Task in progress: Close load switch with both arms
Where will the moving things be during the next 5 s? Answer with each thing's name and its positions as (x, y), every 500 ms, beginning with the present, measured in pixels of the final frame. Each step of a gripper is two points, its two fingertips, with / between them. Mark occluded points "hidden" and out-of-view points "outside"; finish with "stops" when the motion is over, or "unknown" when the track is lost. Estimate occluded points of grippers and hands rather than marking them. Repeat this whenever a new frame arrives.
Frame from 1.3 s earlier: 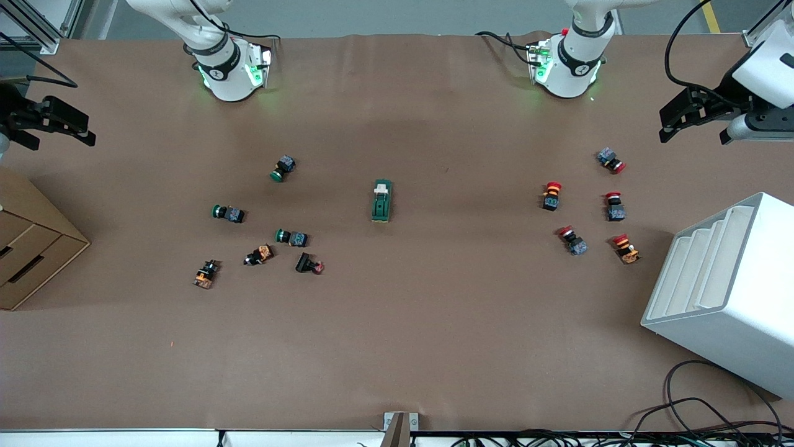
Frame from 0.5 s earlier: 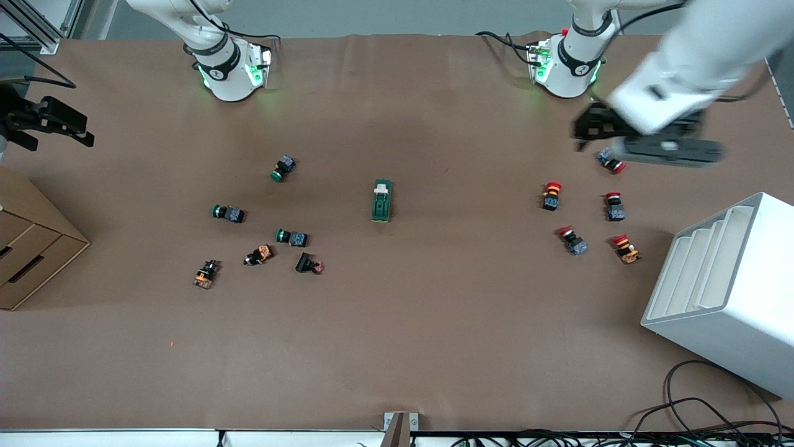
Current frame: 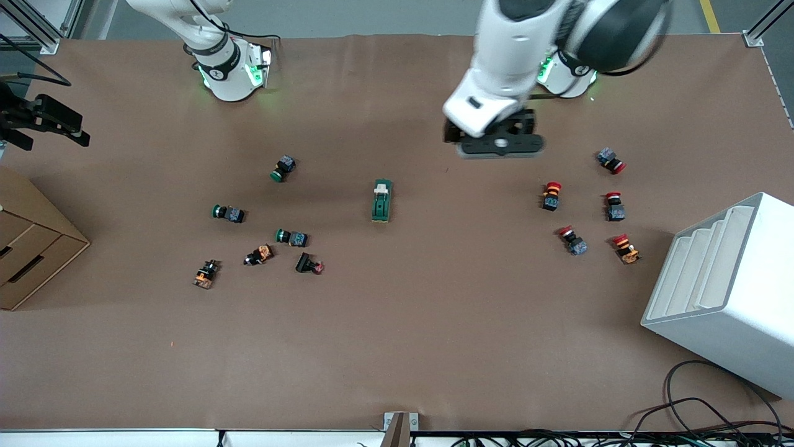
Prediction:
robot's left gripper: (459, 148)/(505, 147) (405, 147)/(444, 142) (376, 154)/(410, 147) (365, 169)/(396, 162) (367, 173)/(396, 170) (365, 169)/(394, 169) (370, 175)/(400, 176) (371, 180)/(400, 183) stops
robot's right gripper: (34, 146)/(87, 142) (62, 185)/(111, 181) (107, 227)/(151, 223) (174, 223)/(216, 228) (236, 228)/(274, 240) (297, 220)/(330, 234) (329, 208)/(359, 223) (356, 192)/(383, 206) (375, 183)/(400, 197) (381, 186)/(405, 200) (382, 194)/(405, 209)

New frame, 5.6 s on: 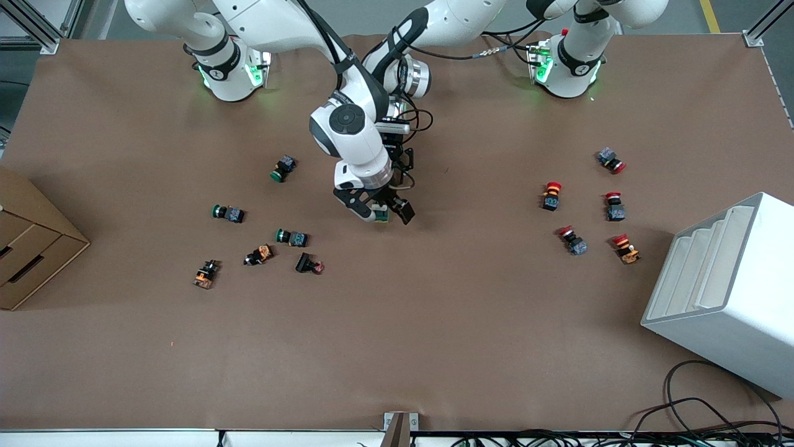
robot's left gripper: (371, 181)/(400, 184) (371, 181)/(400, 184) (371, 181)/(400, 184) (371, 181)/(400, 184) (371, 181)/(400, 184) (371, 181)/(400, 183) (365, 181)/(396, 178) (360, 201)/(392, 192) (393, 243)/(429, 230) (505, 272)/(551, 260) (630, 235)/(684, 229)
robot's right gripper: (384, 205)/(407, 221) (380, 213)/(403, 231) (382, 218)/(405, 236) (379, 220)/(402, 237) (376, 227)/(399, 246) (343, 234)/(371, 252) (277, 233)/(312, 247) (181, 227)/(223, 230) (83, 209)/(132, 207) (62, 202)/(111, 203) (80, 201)/(127, 199)

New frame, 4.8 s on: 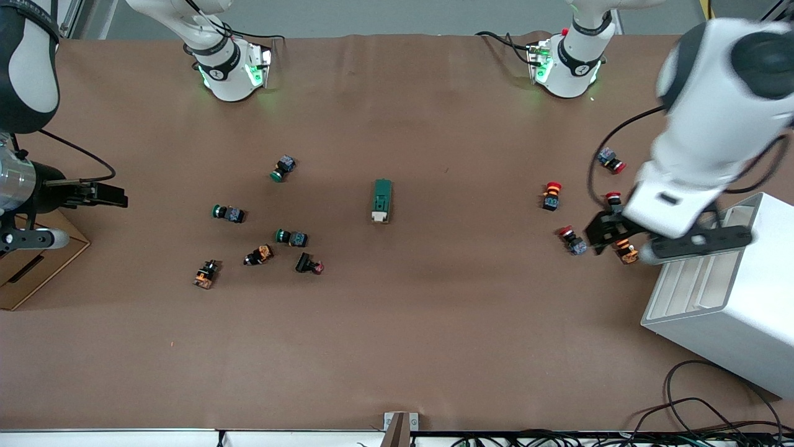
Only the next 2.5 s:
robot's left gripper: (599, 250)/(651, 242) (693, 195)/(750, 192) (716, 146)/(774, 147) (682, 120)/(737, 124) (668, 119)/(722, 124) (667, 120)/(722, 125)
robot's right gripper: (77, 204)/(124, 202) (79, 200)/(127, 198) (69, 194)/(117, 193) (67, 194)/(116, 192) (46, 178)/(98, 178) (37, 168)/(89, 169)

